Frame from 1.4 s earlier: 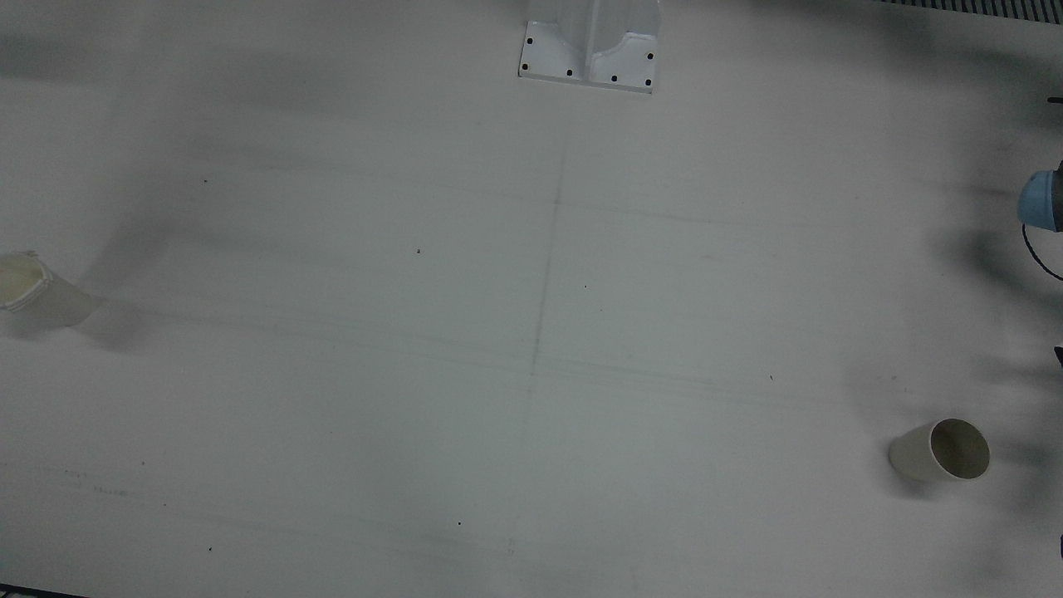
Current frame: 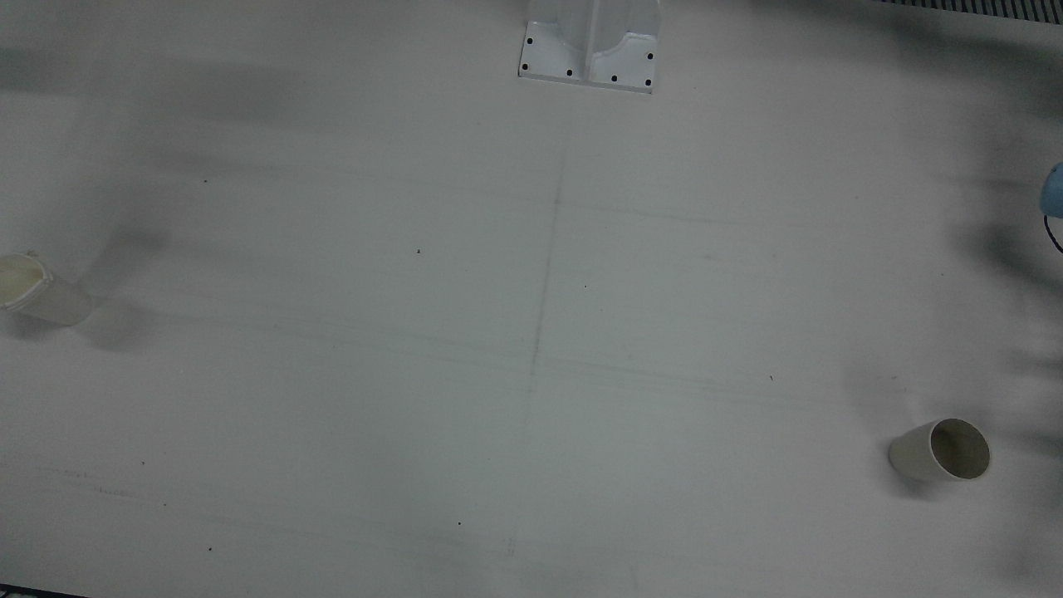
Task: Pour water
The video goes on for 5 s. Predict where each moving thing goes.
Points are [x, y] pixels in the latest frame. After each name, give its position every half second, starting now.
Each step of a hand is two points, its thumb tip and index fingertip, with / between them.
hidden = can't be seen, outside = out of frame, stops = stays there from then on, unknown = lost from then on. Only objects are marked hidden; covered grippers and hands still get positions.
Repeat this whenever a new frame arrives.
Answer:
beige cup: [940, 452] [938, 451] [936, 450] [932, 450] [928, 450] [926, 450] [917, 444] [912, 440] [916, 444] [926, 440] [940, 432]
right robot hand: outside outside [928, 365]/[947, 553] [917, 378]/[944, 557] [897, 399]/[939, 562] [891, 402]/[937, 566] [878, 392]/[895, 525] [869, 394]/[869, 488] [870, 416]/[881, 474] [878, 418]/[895, 465] [890, 410]/[908, 458]

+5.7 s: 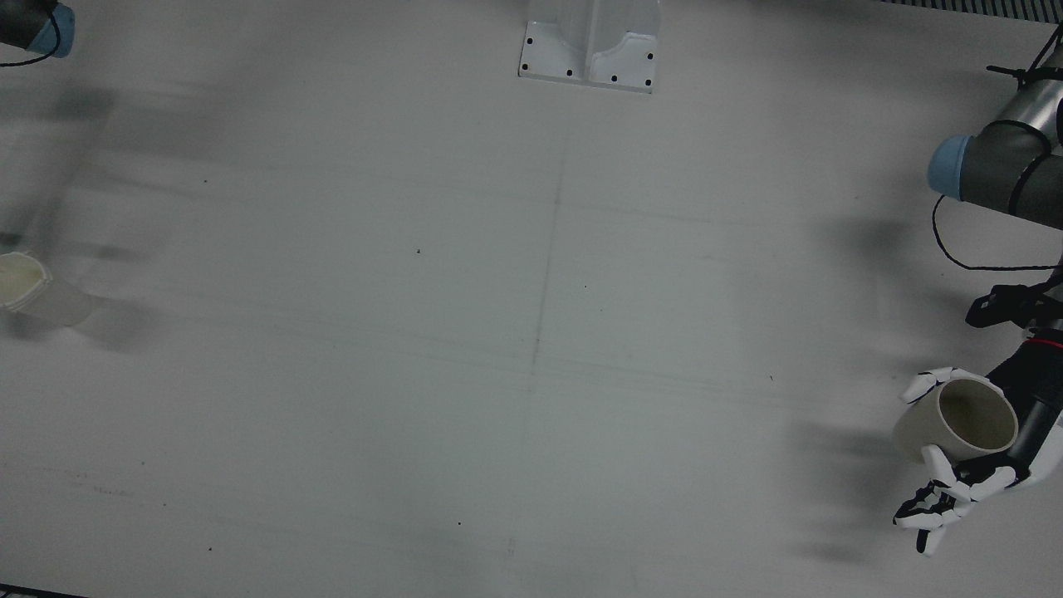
beige cup: [958, 422] [979, 425] [999, 429] [1006, 428] [940, 404] [873, 380] [786, 347] [653, 295] [521, 242] [494, 226] [633, 303]
translucent plastic measuring cup: [40, 291] [42, 291] [43, 292] [45, 292] hidden hidden hidden hidden [365, 108] [386, 116] hidden
left robot hand: outside outside outside [88, 269]/[40, 341] outside outside outside outside [380, 60]/[409, 153] [403, 69]/[428, 161] outside
right robot hand: [907, 399]/[927, 448] [930, 402]/[953, 453] [952, 406]/[979, 457] [961, 405]/[990, 456] [895, 381]/[914, 429] [829, 357]/[839, 402] [751, 322]/[745, 366] [646, 264]/[612, 310] [541, 206]/[478, 254] [521, 190]/[450, 238] [626, 271]/[591, 317]

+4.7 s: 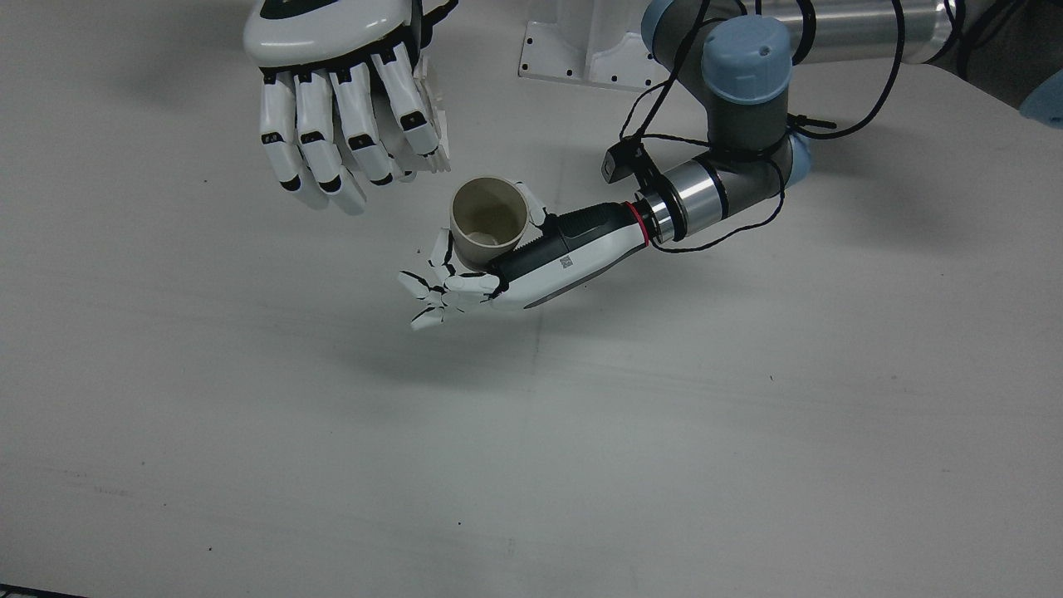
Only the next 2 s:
beige cup: [488, 221] [733, 359] [852, 398] [958, 427] [1030, 451]
right robot hand: [517, 184]/[443, 233] [700, 330]/[692, 375] [808, 371]/[816, 418] [909, 400]/[926, 450] [990, 425]/[1014, 475]

